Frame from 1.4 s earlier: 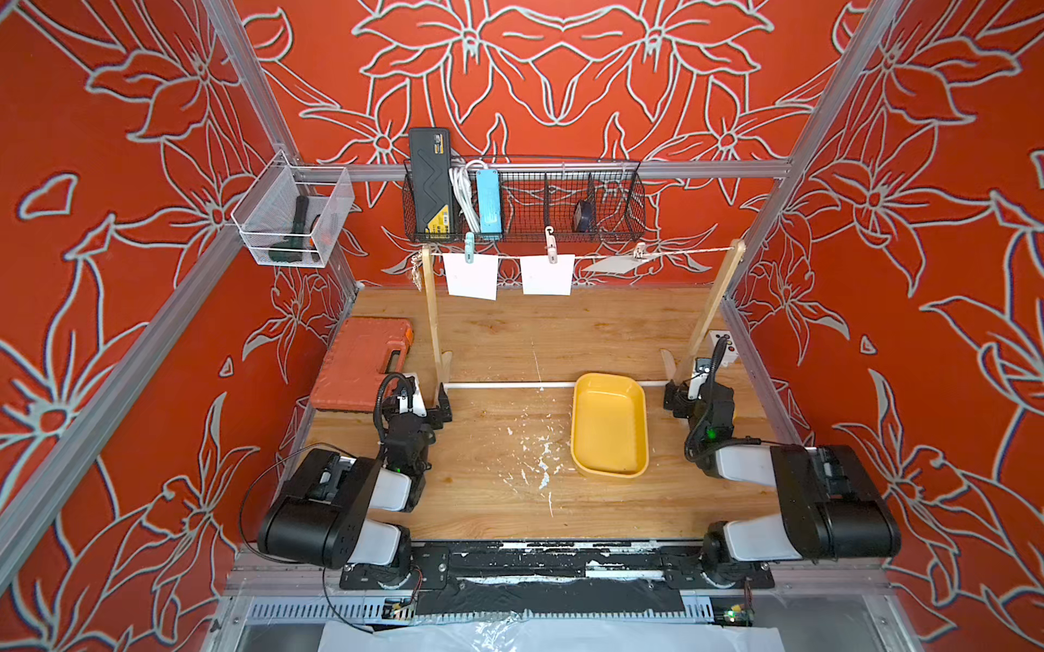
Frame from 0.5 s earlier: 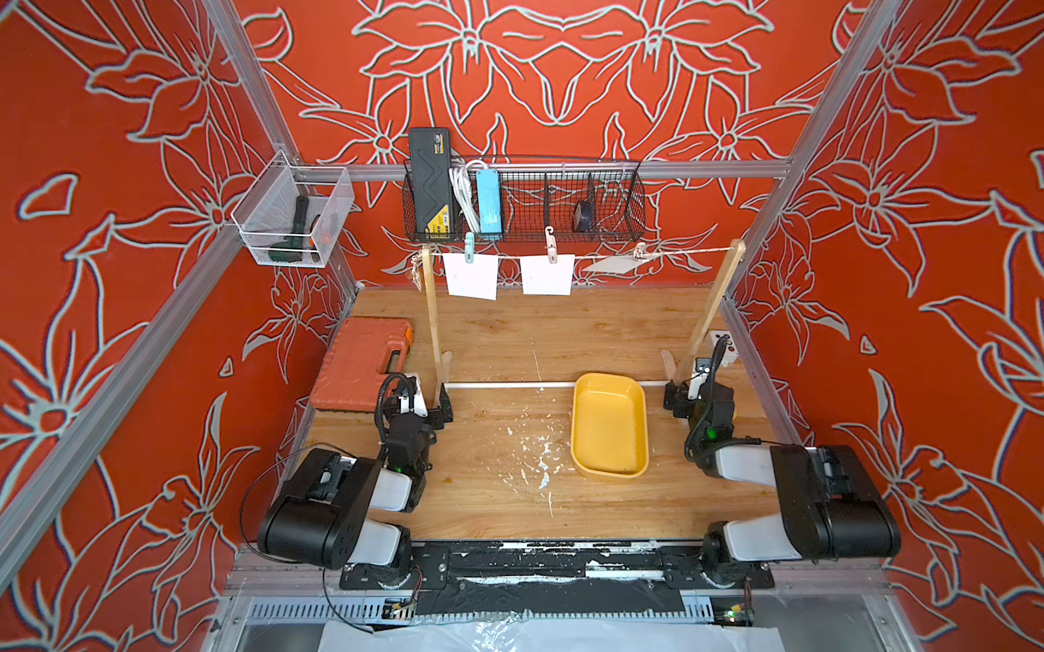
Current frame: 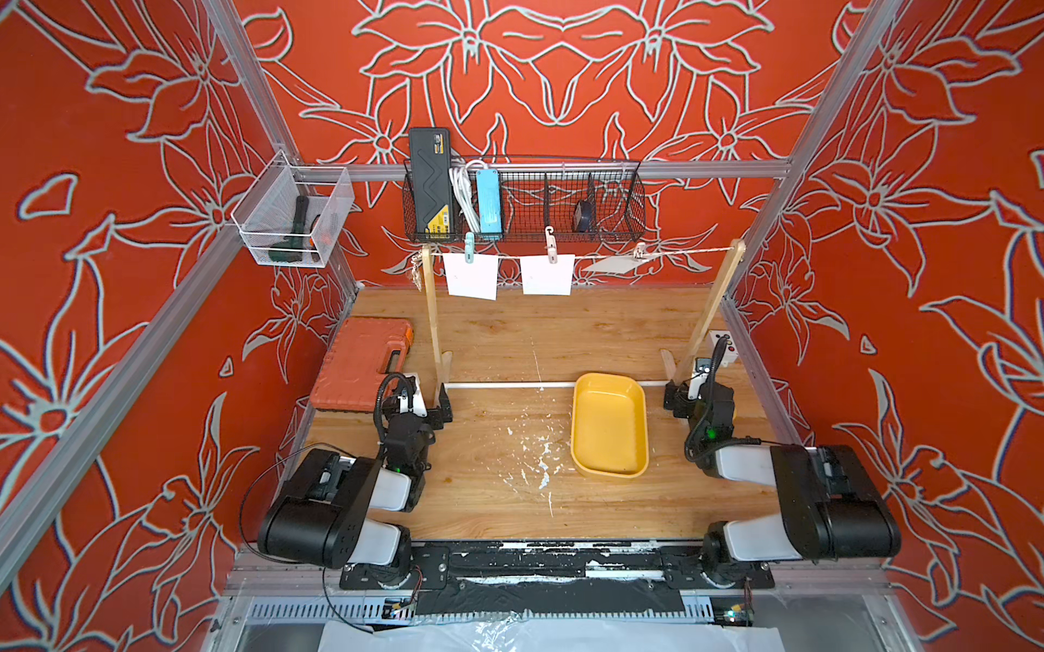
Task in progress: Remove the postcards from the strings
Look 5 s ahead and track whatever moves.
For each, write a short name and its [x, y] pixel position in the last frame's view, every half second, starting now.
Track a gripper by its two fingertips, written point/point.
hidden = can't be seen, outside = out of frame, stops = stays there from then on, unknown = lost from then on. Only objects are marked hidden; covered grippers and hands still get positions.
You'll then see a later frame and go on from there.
robot's left gripper: [402, 389]/[442, 386] [394, 366]/[435, 358] [401, 357]/[437, 344] [463, 363]/[490, 366] [533, 359]/[564, 377] [569, 315]/[607, 339] [583, 285]/[624, 308] [589, 258]/[629, 281] [588, 258]/[629, 280] [586, 256]/[628, 275] [590, 275]/[625, 295]
robot's right gripper: [672, 381]/[714, 384] [682, 364]/[726, 368] [709, 346]/[750, 363] [696, 323]/[727, 329] [689, 264]/[721, 255] [679, 277]/[707, 265] [677, 287]/[705, 272] [677, 289]/[704, 273] [675, 292]/[700, 276] stops

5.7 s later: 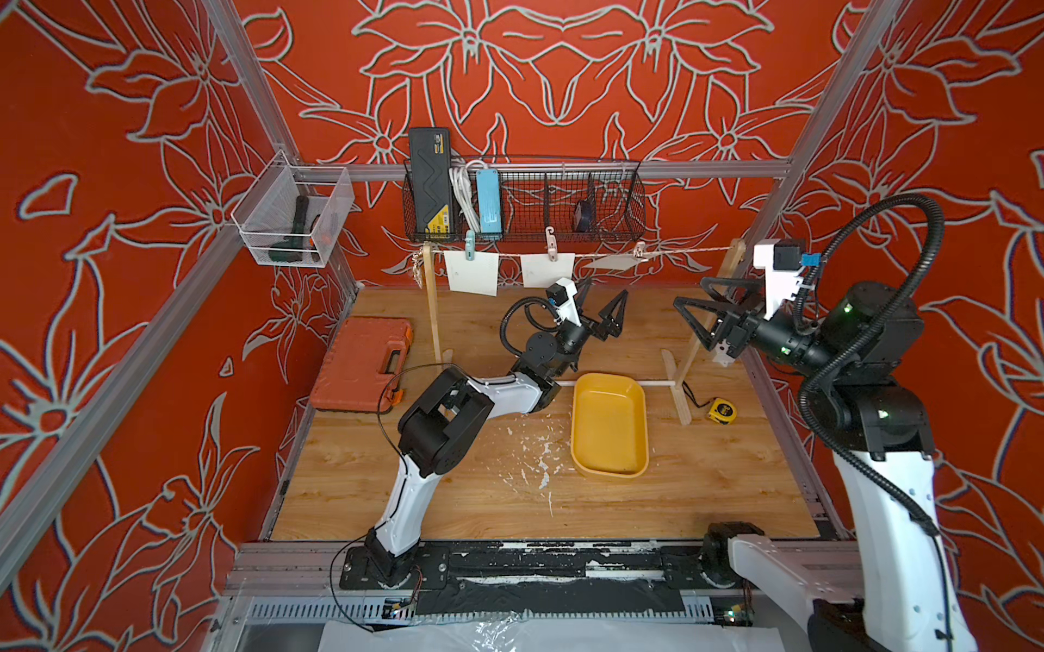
robot's left gripper: [593, 278]/[627, 292] [606, 264]/[638, 277] [608, 264]/[638, 278] [610, 259]/[638, 274] [615, 280]/[638, 296] [602, 280]/[632, 296] [586, 280]/[621, 298] [599, 272]/[639, 301] [595, 262]/[638, 288] [594, 248]/[636, 273] [609, 269]/[636, 292]
robot's right gripper: [675, 300]/[699, 282] [675, 306]/[697, 284] [673, 310]/[692, 285] [668, 316]/[686, 290] stops

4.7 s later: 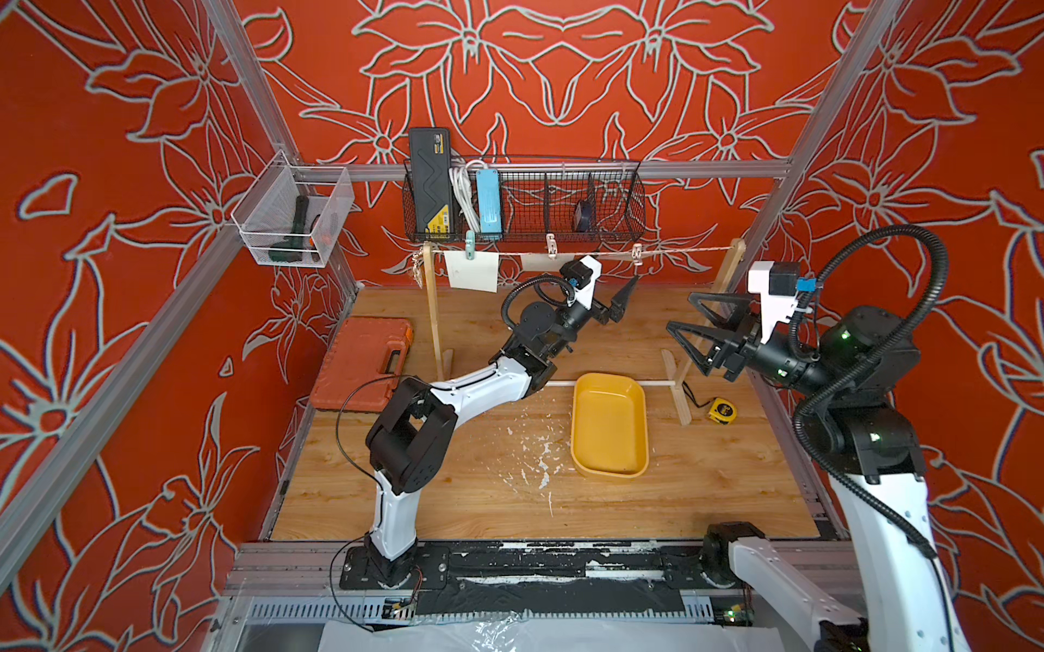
white postcard: [623, 256] [635, 274] [639, 285] [640, 284] [642, 283] [643, 287] [638, 275] [635, 282] stops
robot's left gripper: [601, 252]/[637, 277] [613, 277]/[636, 299] [617, 283]/[633, 303] [620, 300]/[632, 319] [627, 300]/[641, 322] [633, 310]/[633, 311] [624, 298]/[625, 299] stops
robot's right gripper: [668, 324]/[687, 297] [666, 322]/[685, 296] [666, 319]/[687, 296] [668, 286]/[689, 267] [663, 285]/[685, 269] [660, 286]/[681, 270] [653, 264]/[672, 249] [638, 241]/[650, 229] [627, 237]/[633, 228] [621, 241]/[625, 233] [622, 240]/[624, 235]

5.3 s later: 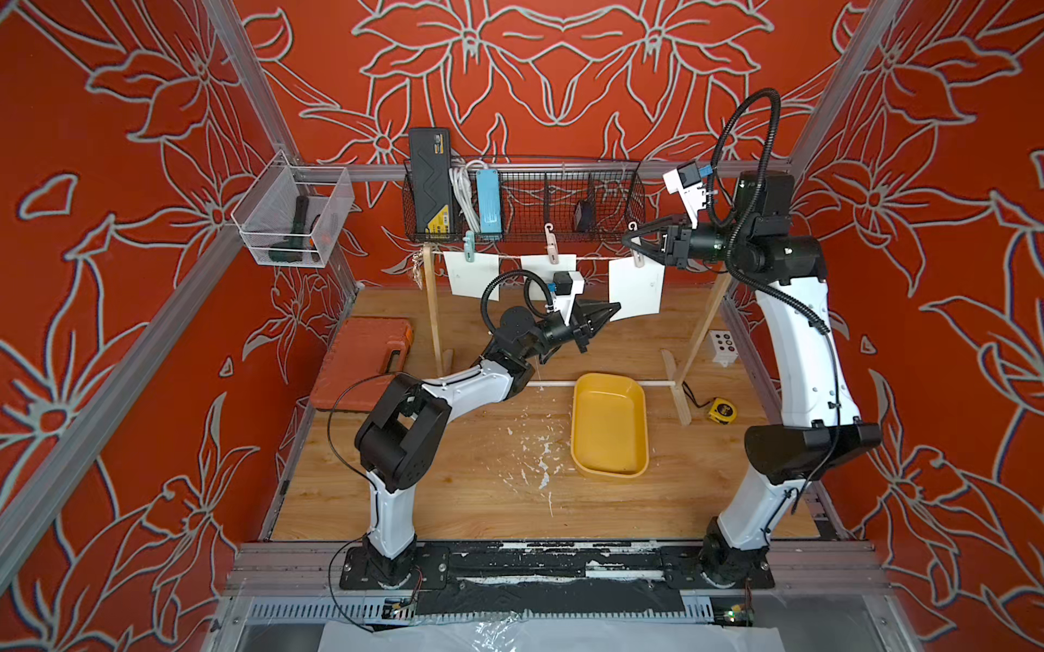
white postcard: [636, 287] [636, 290] [639, 313] [614, 357] [604, 367] [589, 373] [551, 386] [518, 404] [500, 424] [485, 432] [480, 432]
pink clothespin: [636, 246] [639, 243] [645, 234] [654, 229] [663, 231] [670, 264] [659, 320] [631, 375] [613, 399] [610, 405] [608, 406]
robot's left gripper: [619, 304]/[619, 305] [619, 307]/[620, 308] [618, 320]/[618, 321] [608, 339]/[609, 340] [600, 349]/[600, 350] [585, 355]/[585, 356] [543, 373]/[544, 373] [503, 388]/[504, 388] [491, 409]/[492, 408] [459, 422]/[460, 421] [438, 428]/[461, 410]
robot's right gripper: [622, 239]/[625, 235] [625, 235]/[628, 230] [633, 223]/[638, 218] [641, 219]/[647, 214] [650, 216]/[657, 211] [659, 250]/[666, 244] [651, 307]/[658, 303] [618, 374]/[624, 372] [601, 391]/[607, 389] stops

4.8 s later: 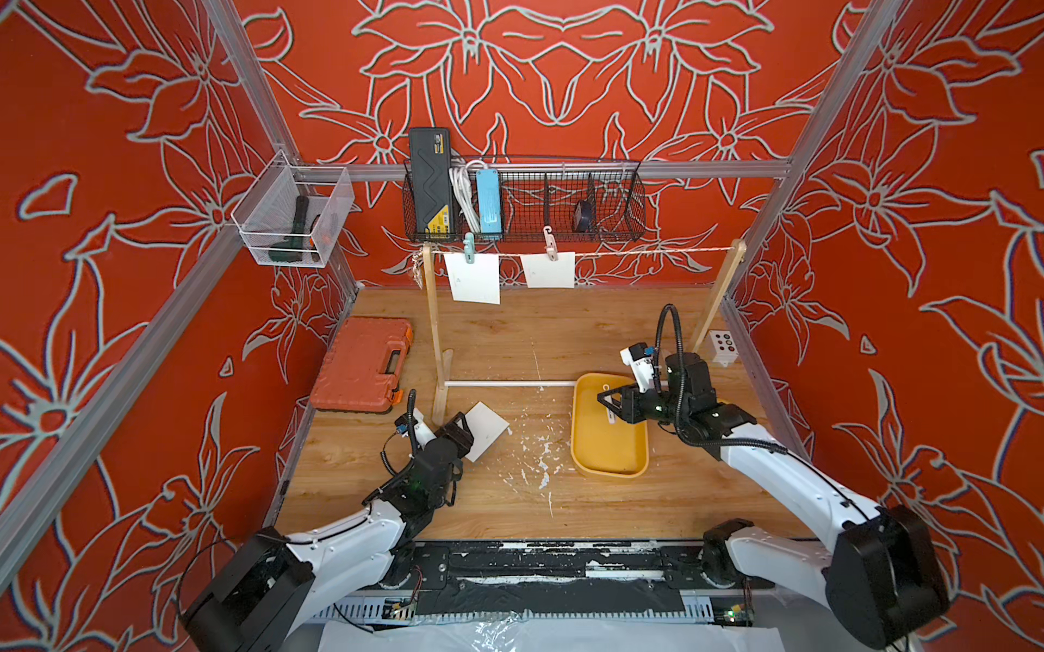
robot's left gripper: [443, 428]/[461, 414] [430, 436]/[458, 411] [442, 426]/[472, 409] [457, 414]/[487, 405] [483, 400]/[510, 400] [508, 353]/[538, 364] [524, 296]/[561, 313] [528, 276]/[567, 290] [526, 268]/[562, 280] [542, 282]/[561, 295] [546, 293]/[557, 302]
robot's right gripper: [598, 397]/[604, 396] [598, 398]/[604, 397] [606, 405]/[614, 404] [606, 413]/[625, 413] [604, 383]/[633, 377] [606, 367]/[634, 353] stops

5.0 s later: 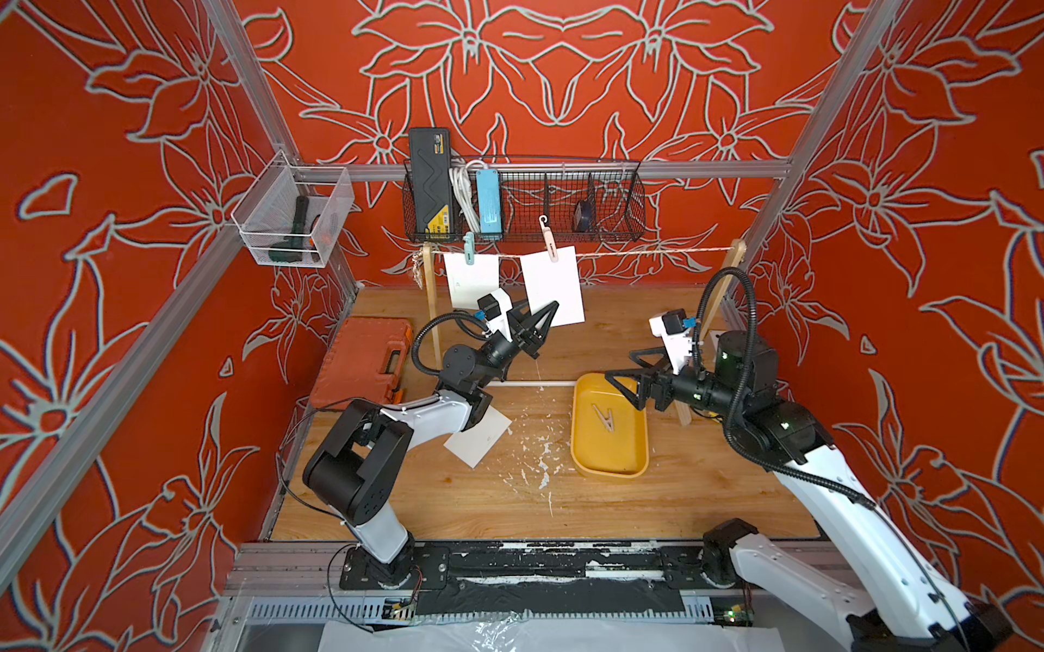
robot's left gripper: [546, 294]/[556, 303] [544, 299]/[544, 300] [540, 291]/[541, 291] [536, 288]/[537, 289] [532, 287]/[533, 287] [530, 286]/[531, 287] [529, 286]/[530, 287] [530, 287]/[531, 288] [531, 288]/[531, 288] [531, 289]/[532, 290] [531, 303]/[532, 303]
robot's right gripper: [606, 374]/[629, 356] [601, 329]/[624, 311] [576, 261]/[594, 240] [554, 254]/[564, 236] [546, 240]/[553, 227] [544, 238]/[549, 227] [545, 236]/[548, 227] [544, 239]/[547, 230] [544, 236]/[547, 231] [545, 234]/[547, 229] [547, 228]/[550, 224]

